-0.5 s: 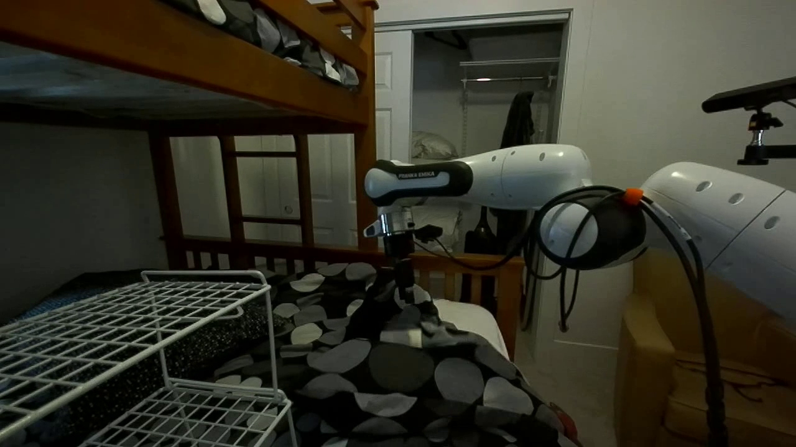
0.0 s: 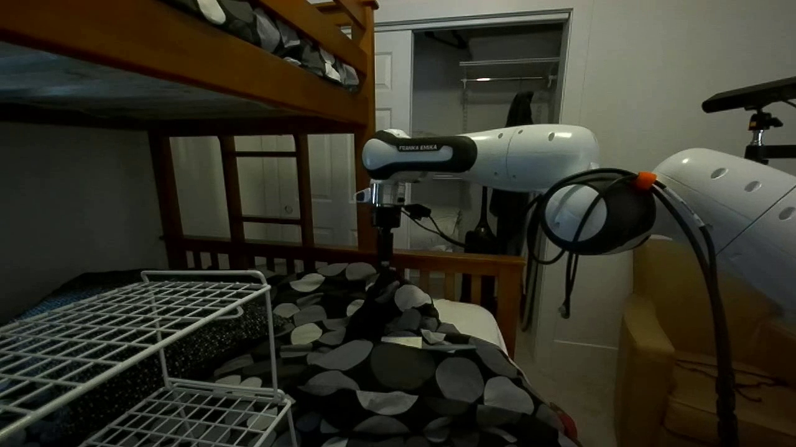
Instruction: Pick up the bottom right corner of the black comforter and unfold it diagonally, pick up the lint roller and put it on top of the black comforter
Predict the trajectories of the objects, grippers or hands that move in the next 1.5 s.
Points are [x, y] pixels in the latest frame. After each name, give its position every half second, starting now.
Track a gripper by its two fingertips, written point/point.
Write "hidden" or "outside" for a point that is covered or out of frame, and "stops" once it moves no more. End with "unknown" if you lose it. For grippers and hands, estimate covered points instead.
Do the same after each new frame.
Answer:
gripper: [383, 269]/[386, 276] [371, 231]/[367, 243] [381, 219]/[372, 230] [393, 215]/[385, 223]

